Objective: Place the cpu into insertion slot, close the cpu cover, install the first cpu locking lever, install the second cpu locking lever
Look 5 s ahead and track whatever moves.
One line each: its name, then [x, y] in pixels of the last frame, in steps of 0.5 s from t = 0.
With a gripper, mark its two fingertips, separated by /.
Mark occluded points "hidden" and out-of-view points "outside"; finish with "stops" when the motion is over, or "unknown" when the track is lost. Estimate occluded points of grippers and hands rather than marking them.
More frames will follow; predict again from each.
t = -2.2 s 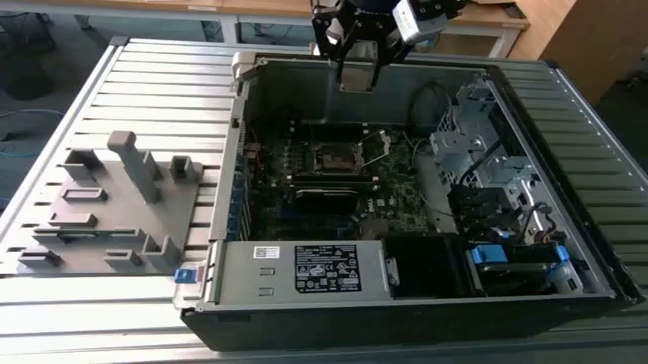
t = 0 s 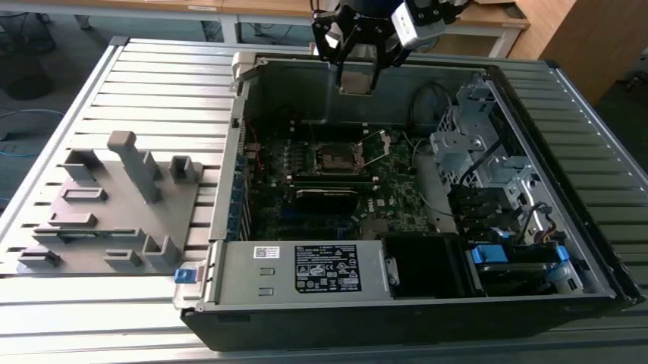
square silver CPU: [355, 83] [355, 84] [355, 84] [355, 86] [355, 86] [355, 88] [354, 90] [353, 94] [352, 98] [351, 102] [350, 105]
gripper: [369, 87]/[340, 86] [369, 88]/[340, 87] [369, 89]/[340, 88] [369, 90]/[340, 89] [369, 90]/[340, 89] [369, 91]/[340, 89] [369, 94]/[340, 93] [368, 98]/[339, 96] [366, 101]/[338, 100] [365, 105]/[337, 104] [364, 108]/[336, 107]

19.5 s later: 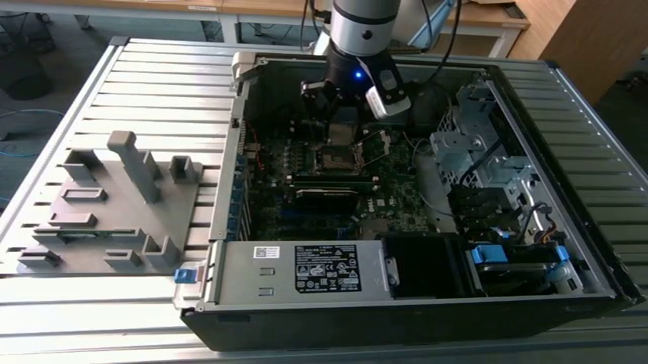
square silver CPU: [341, 134] [340, 139] [341, 141] [341, 143] [342, 144] stops
gripper: [355, 136]/[329, 136] [354, 140]/[329, 140] [354, 143]/[329, 143] [354, 144]/[329, 144] [356, 145]/[331, 146] stops

